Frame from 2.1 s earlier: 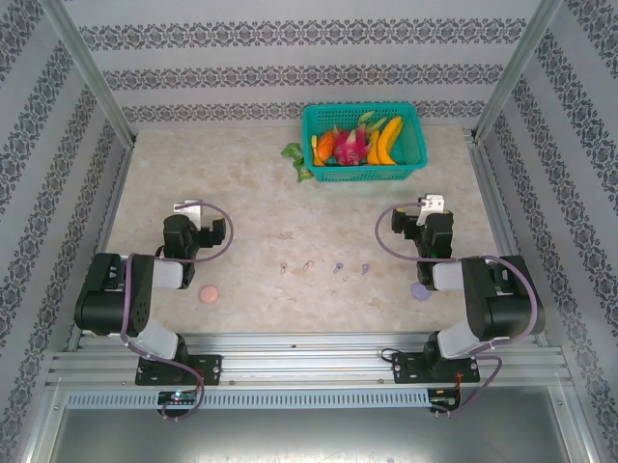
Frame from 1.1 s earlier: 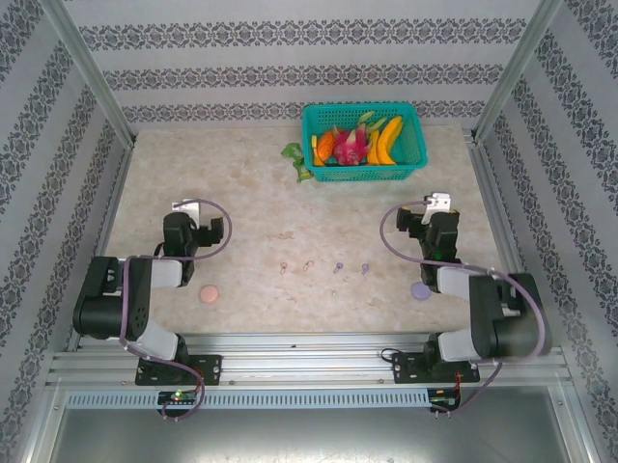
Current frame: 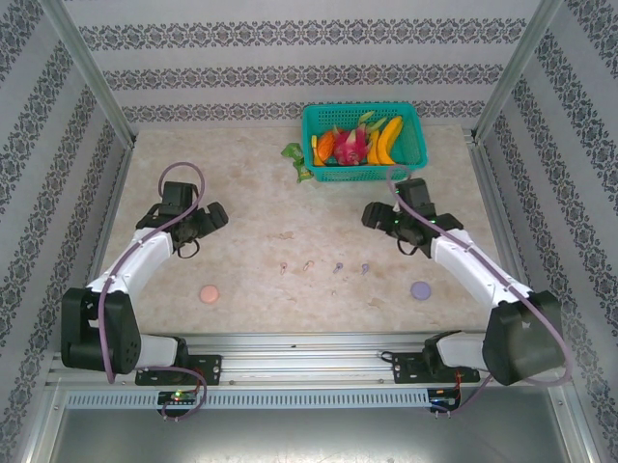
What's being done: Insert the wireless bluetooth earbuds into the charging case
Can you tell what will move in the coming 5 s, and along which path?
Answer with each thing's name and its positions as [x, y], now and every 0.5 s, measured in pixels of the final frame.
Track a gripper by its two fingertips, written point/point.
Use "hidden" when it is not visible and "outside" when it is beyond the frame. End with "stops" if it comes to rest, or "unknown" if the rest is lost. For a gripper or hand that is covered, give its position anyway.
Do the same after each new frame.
pink round charging case: [209, 294] [209, 294] [209, 294] hidden [252, 273] [253, 272] [253, 272] hidden hidden [244, 261] [244, 261]
robot's left gripper: [190, 233]/[220, 217] [191, 273]/[222, 256] [198, 297]/[228, 278] [216, 294]/[245, 277] [245, 267]/[275, 252] [199, 231]/[230, 213] [169, 227]/[198, 204] [161, 225]/[189, 201] [164, 225]/[192, 201] [166, 226]/[193, 202] [161, 227]/[189, 203]
robot's right gripper: [369, 216]/[394, 225] [340, 236]/[367, 241] [336, 229]/[364, 234] [335, 230]/[364, 235] [329, 228]/[357, 233] [265, 259]/[292, 259] [242, 274]/[268, 273] [235, 293]/[262, 291] [232, 282]/[258, 282] [227, 264]/[253, 267] [234, 244]/[261, 247]

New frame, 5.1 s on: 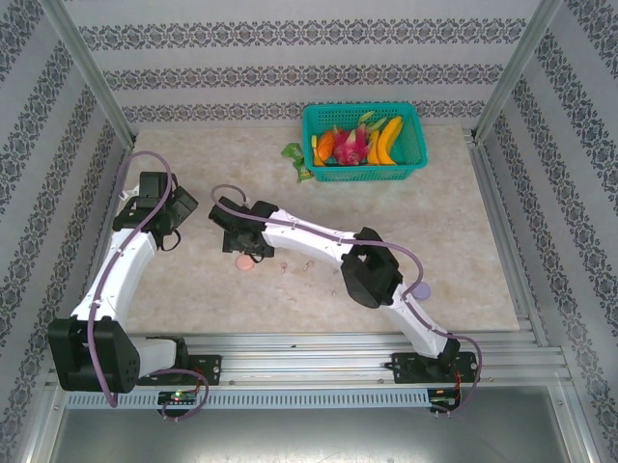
robot's left gripper: [157, 228]/[184, 203] [152, 230]/[177, 202] [152, 230]/[177, 202] [153, 231]/[178, 203] [157, 238]/[180, 209] [158, 241]/[180, 212] [158, 241]/[179, 211] [158, 244]/[180, 214] [159, 248]/[181, 219] [160, 250]/[182, 221] [161, 253]/[182, 224]
robot's right gripper: [236, 245]/[263, 248] [239, 248]/[265, 250] [238, 256]/[265, 255] [243, 264]/[269, 261] [243, 261]/[270, 259] [242, 252]/[267, 257] [245, 260]/[269, 265] [246, 265]/[264, 265] [243, 267]/[263, 263] [244, 263]/[266, 263] [244, 262]/[266, 264]

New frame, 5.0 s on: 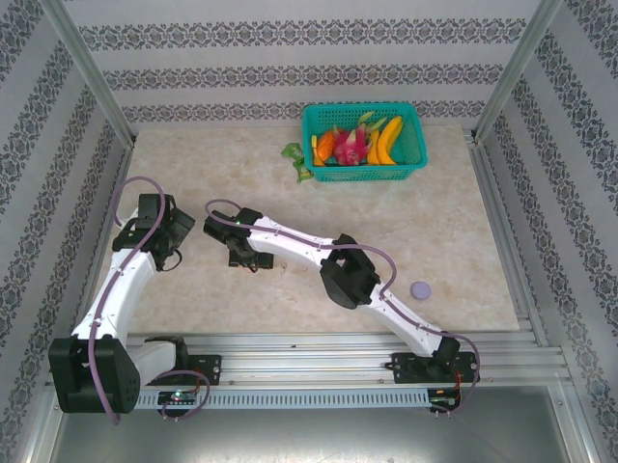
pink round charging case: hidden hidden hidden hidden hidden hidden [295, 221] [300, 214] [303, 210] [301, 208] hidden
robot's left gripper: [161, 253]/[182, 224] [161, 253]/[182, 224] [161, 253]/[183, 224] [161, 253]/[183, 224] [163, 253]/[185, 224] [173, 246]/[195, 218] [212, 246]/[233, 225] [263, 235]/[285, 226] [279, 222]/[297, 216] [285, 217]/[299, 212] [289, 213]/[299, 209]
robot's right gripper: [244, 262]/[266, 264] [245, 262]/[266, 264] [245, 263]/[266, 265] [245, 265]/[264, 266] [246, 265]/[262, 266] [253, 248]/[268, 249] [283, 222]/[298, 227] [301, 209]/[312, 218] [296, 204]/[306, 215] [295, 202]/[305, 214] [291, 202]/[300, 214]

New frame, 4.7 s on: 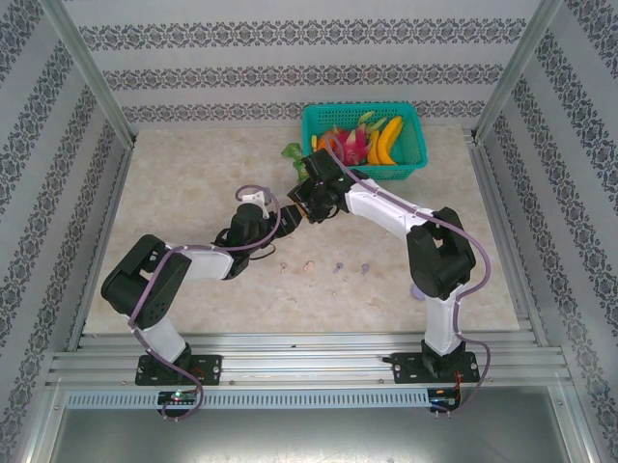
pink round charging case: [300, 207] hidden hidden [298, 208] [304, 195] [307, 202] stops
robot's left gripper: [287, 215]/[299, 211] [291, 211]/[299, 208] [293, 209]/[297, 208] [295, 215]/[298, 214] [301, 198]/[304, 198] [304, 205]/[307, 205] stops
robot's right gripper: [294, 201]/[303, 213] [290, 201]/[300, 213] [290, 200]/[299, 213] [310, 174]/[323, 194] [332, 216]/[348, 224] [313, 204]/[328, 208] [311, 201]/[325, 205] [323, 210]/[337, 215] [315, 201]/[328, 206] [311, 200]/[323, 204] [317, 208]/[329, 214]

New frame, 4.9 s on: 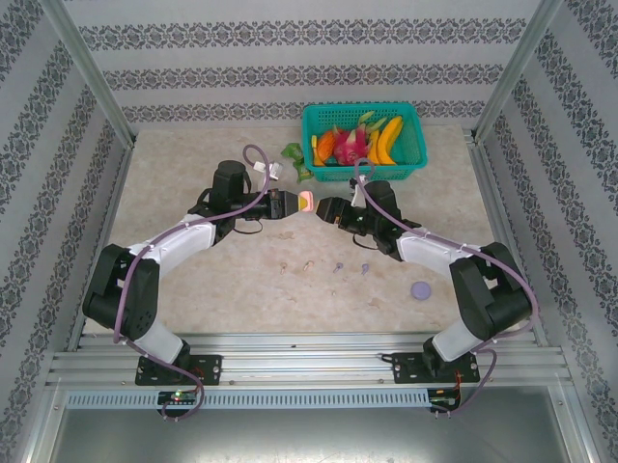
pink round charging case: [305, 202] [307, 196] [307, 193] [308, 193] [308, 193] [308, 193] [308, 193] [318, 193] [331, 193] [341, 195] [337, 203]
robot's left gripper: [303, 204]/[305, 204] [304, 201]/[306, 201] [306, 194]/[308, 194] [306, 195]/[308, 195] [306, 195]/[308, 195] [306, 195]/[308, 195] [305, 195]/[308, 195] [296, 189]/[313, 188] [285, 152]/[310, 158] [303, 154]/[325, 163] [313, 178]/[329, 190]
robot's right gripper: [317, 208]/[329, 214] [323, 204]/[334, 209] [319, 201]/[327, 206] [315, 199]/[322, 202] [313, 197]/[320, 200] [313, 197]/[316, 198] [314, 197]/[315, 198] [323, 198]/[323, 198] [337, 194]/[338, 194] [355, 194]/[355, 194] [354, 199]/[354, 199]

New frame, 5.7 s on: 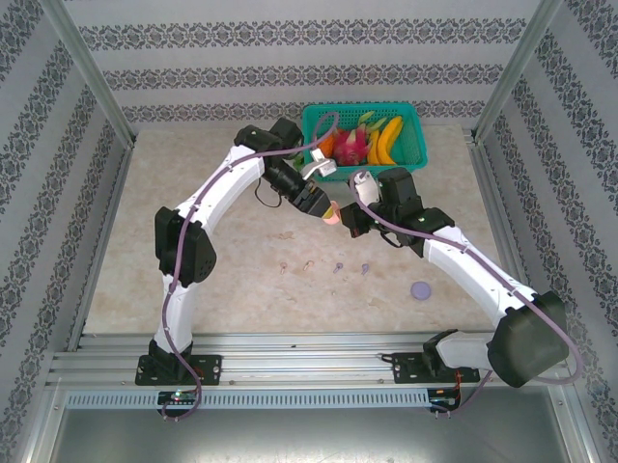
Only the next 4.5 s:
pink round charging case: [331, 214] [330, 215] [329, 215] [326, 216] [305, 210] [270, 201] [235, 205] [228, 204] [221, 202] [220, 202]
robot's left gripper: [323, 212]/[331, 217] [326, 217]/[330, 220] [327, 219]/[329, 221] [326, 222]/[328, 224] [304, 215]/[306, 217] [270, 207]/[274, 210] [234, 210]/[240, 212] [217, 208]/[224, 209] [221, 206]/[227, 207] [221, 205]/[227, 206]
robot's right gripper: [341, 213]/[341, 213] [338, 213]/[338, 213] [337, 215]/[337, 215] [337, 217]/[342, 214] [347, 209]/[364, 206] [321, 241]/[340, 242] [281, 246]/[301, 246] [278, 260]/[296, 260] [278, 265]/[293, 266] [279, 267]/[291, 268]

